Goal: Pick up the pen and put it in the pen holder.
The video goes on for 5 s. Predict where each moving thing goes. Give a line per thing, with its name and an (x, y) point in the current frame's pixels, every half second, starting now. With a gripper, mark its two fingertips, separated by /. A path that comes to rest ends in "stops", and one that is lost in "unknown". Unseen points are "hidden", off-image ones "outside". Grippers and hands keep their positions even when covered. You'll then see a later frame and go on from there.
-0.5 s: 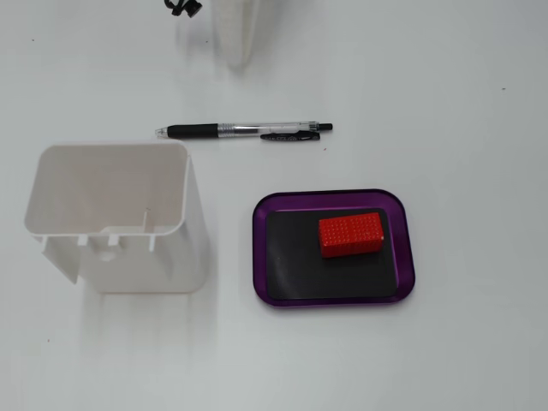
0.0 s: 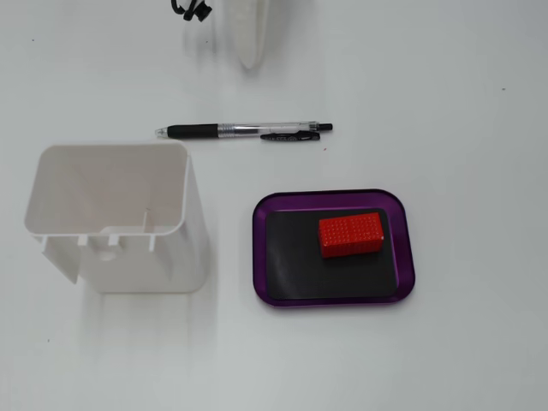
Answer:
black and clear pen: (244, 131) (244, 131) (244, 131) (244, 131) (244, 131) (245, 121) (228, 71) (184, 20) (160, 127) (157, 228) (139, 226)
white robot gripper: (248, 68)/(255, 64) (254, 84)/(259, 69) (260, 100)/(263, 74) (259, 122)/(260, 93) (256, 146)/(256, 115) (254, 133)/(253, 115) (252, 117)/(251, 103) outside (139, 132)/(176, 123) (140, 226)/(173, 225) (106, 204)/(158, 195)

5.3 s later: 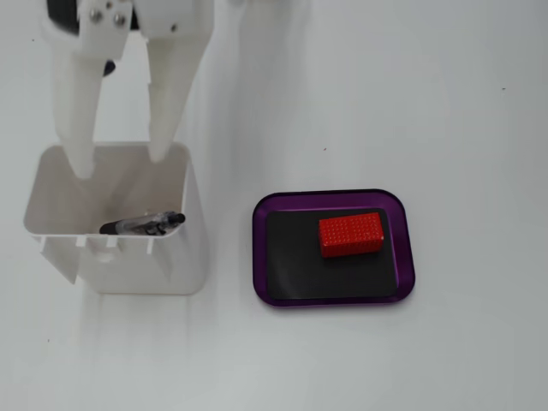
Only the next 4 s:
white robot gripper: (83, 176)/(157, 160) outside outside (226, 96)/(242, 69) (236, 69)/(244, 65) stops

